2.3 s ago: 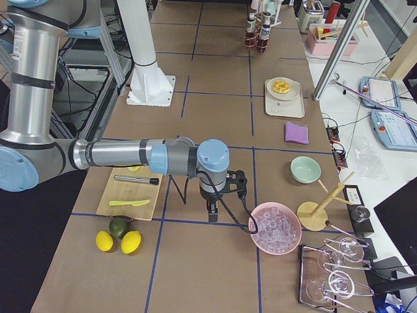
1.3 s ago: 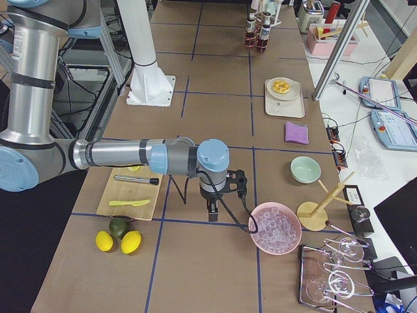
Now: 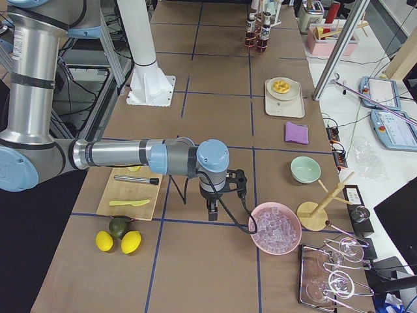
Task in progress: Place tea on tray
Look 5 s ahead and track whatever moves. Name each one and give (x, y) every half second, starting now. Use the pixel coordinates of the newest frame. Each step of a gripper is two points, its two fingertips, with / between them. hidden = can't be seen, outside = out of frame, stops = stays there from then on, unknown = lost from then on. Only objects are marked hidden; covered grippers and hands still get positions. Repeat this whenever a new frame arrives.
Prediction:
dark tea bottle with white cap: (250, 31) (250, 31) (250, 31) (250, 31) (250, 31) (250, 31) (250, 31) (251, 29) (253, 24) (252, 20) (252, 18)
robot's left gripper: outside/(239, 1) (246, 2)/(244, 8) (250, 7)/(249, 13) (252, 11)/(252, 18) (253, 14)/(252, 19) (253, 15)/(253, 18) (253, 16)/(253, 18) (254, 15)/(254, 17) (258, 9)/(257, 11) (259, 7)/(259, 9) (260, 6)/(259, 8)

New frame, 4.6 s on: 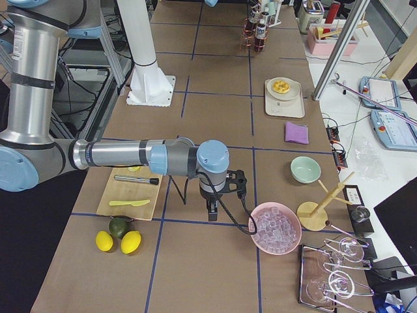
dark tea bottle with white cap: (252, 20) (252, 18) (253, 16) (250, 14) (245, 10) (243, 10) (244, 17) (246, 28) (246, 40) (243, 54) (244, 66)
robot's left gripper: (260, 6)/(259, 9) (260, 5)/(259, 8) (260, 1)/(260, 3) outside outside outside outside (253, 11)/(253, 12) (252, 24)/(252, 26) (247, 36)/(248, 39) (249, 52)/(250, 55)

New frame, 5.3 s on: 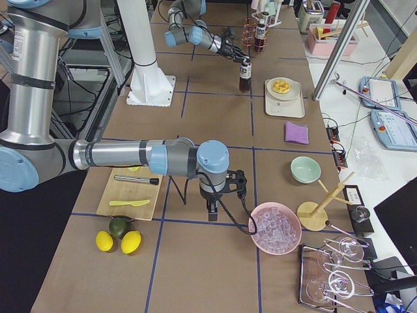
robot's left gripper: (248, 59)/(248, 62) (245, 63)/(246, 66) (244, 63)/(245, 68) (241, 51)/(242, 59) (236, 35)/(236, 41) (235, 34)/(234, 42) (230, 26)/(229, 34) (232, 9)/(229, 17) (231, 5)/(230, 13) (233, 7)/(231, 14) (232, 9)/(231, 16)
robot's right gripper: (211, 193)/(212, 216) (211, 193)/(212, 216) (211, 193)/(212, 217) (211, 193)/(212, 216) (211, 193)/(213, 216) (212, 192)/(214, 215) (216, 185)/(219, 208) (230, 162)/(236, 183) (241, 119)/(246, 138) (243, 90)/(245, 107) (241, 71)/(241, 85)

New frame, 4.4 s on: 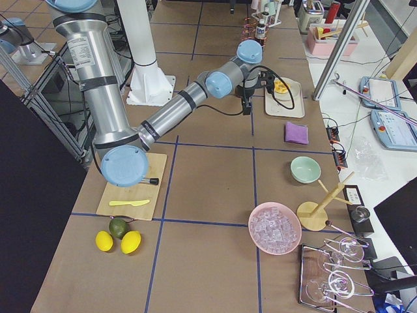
robot's right gripper: (243, 97)/(245, 114) (242, 76)/(243, 91) (244, 59)/(243, 71) (249, 53)/(248, 62) (246, 58)/(245, 66) (245, 62)/(245, 68) stops

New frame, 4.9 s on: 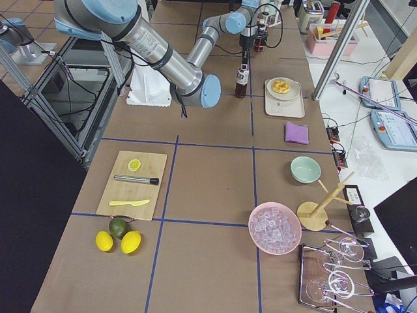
dark tea bottle with white cap: (242, 82) (251, 80) (261, 79) (270, 85) (279, 93) (284, 96) stops
robot's left gripper: (232, 10)/(231, 16) (231, 10)/(231, 16) (232, 10)/(231, 16) (232, 10)/(231, 16) (232, 10)/(231, 16) (232, 10)/(232, 16) (232, 10)/(232, 16) (232, 10)/(231, 17) (231, 10)/(230, 17) (231, 8)/(229, 15) outside/(231, 2)
robot's right gripper: (244, 66)/(244, 69) (251, 59)/(250, 62) (262, 60)/(261, 63) (279, 73)/(279, 76) (289, 80)/(289, 84) (287, 80)/(288, 84) (285, 76)/(285, 83) (289, 60)/(289, 71) (279, 76)/(283, 88) (252, 124)/(260, 139) (217, 167)/(224, 187)

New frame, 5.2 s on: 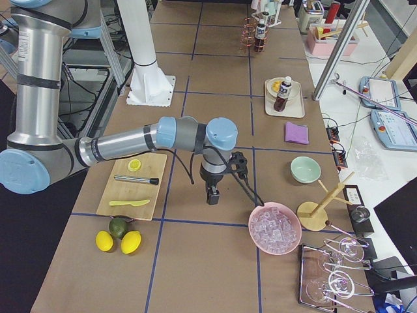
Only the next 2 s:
robot's right gripper: (206, 179)/(211, 201) (199, 188)/(201, 211) stops

